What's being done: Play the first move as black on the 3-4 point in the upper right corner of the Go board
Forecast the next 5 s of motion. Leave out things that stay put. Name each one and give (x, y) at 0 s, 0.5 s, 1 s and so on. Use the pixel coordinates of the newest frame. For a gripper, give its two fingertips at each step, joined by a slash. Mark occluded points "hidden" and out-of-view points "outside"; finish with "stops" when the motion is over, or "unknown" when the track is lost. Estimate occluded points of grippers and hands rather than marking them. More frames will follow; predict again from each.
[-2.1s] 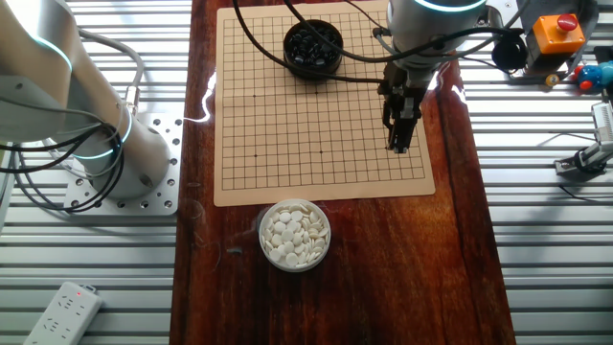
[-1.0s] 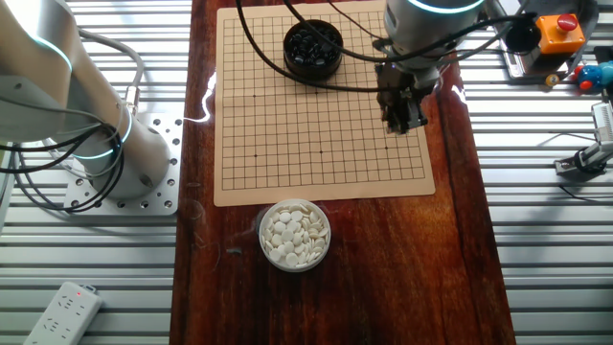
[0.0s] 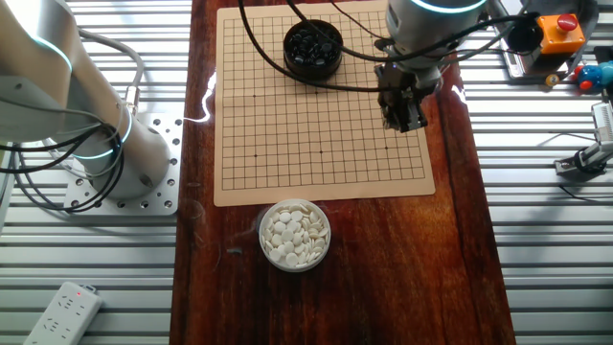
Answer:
gripper: (390, 126)/(390, 126) (390, 126)/(390, 126) (396, 128)/(396, 128) (412, 136)/(412, 136) (416, 138)/(416, 138) (423, 141)/(423, 141) (426, 140)/(426, 140) (421, 137)/(421, 137) (416, 138)/(416, 138) (411, 138)/(411, 138) (408, 138)/(408, 138)

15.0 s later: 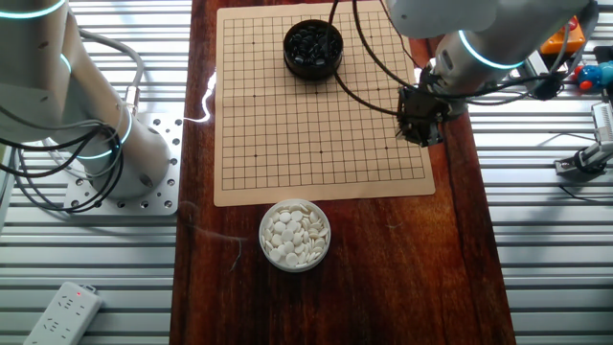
gripper: (400, 137)/(400, 137) (401, 122)/(401, 122) (390, 111)/(390, 111) (371, 103)/(371, 103) (358, 93)/(358, 93) (353, 91)/(353, 91) (351, 94)/(351, 94) (351, 96)/(351, 96) (351, 96)/(351, 96) (351, 97)/(351, 97) (357, 108)/(357, 108)

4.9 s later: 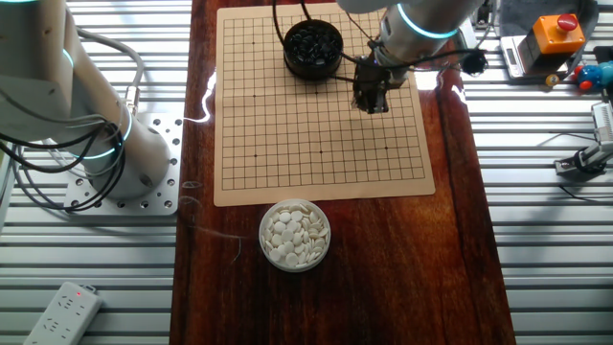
gripper: (357, 107)/(357, 107) (355, 109)/(355, 109) (356, 110)/(356, 110) (356, 110)/(356, 110) (356, 110)/(356, 110) (356, 110)/(356, 110) (356, 110)/(356, 110) (356, 111)/(356, 111) (356, 99)/(356, 99) (348, 82)/(348, 82) (336, 68)/(336, 68)

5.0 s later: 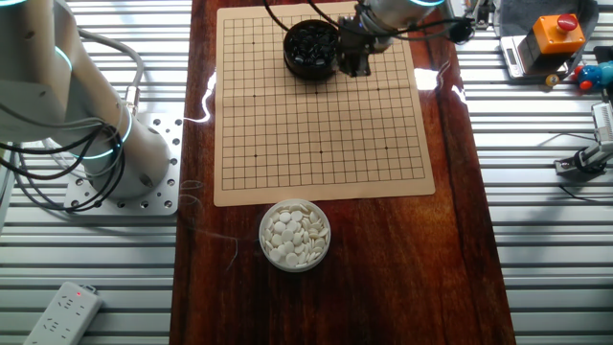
gripper: (336, 68)/(336, 68) (330, 57)/(330, 57) (326, 57)/(326, 57) (324, 56)/(324, 56) (320, 59)/(320, 59) (321, 53)/(320, 64) (321, 52)/(320, 67) (319, 60)/(318, 63) stops

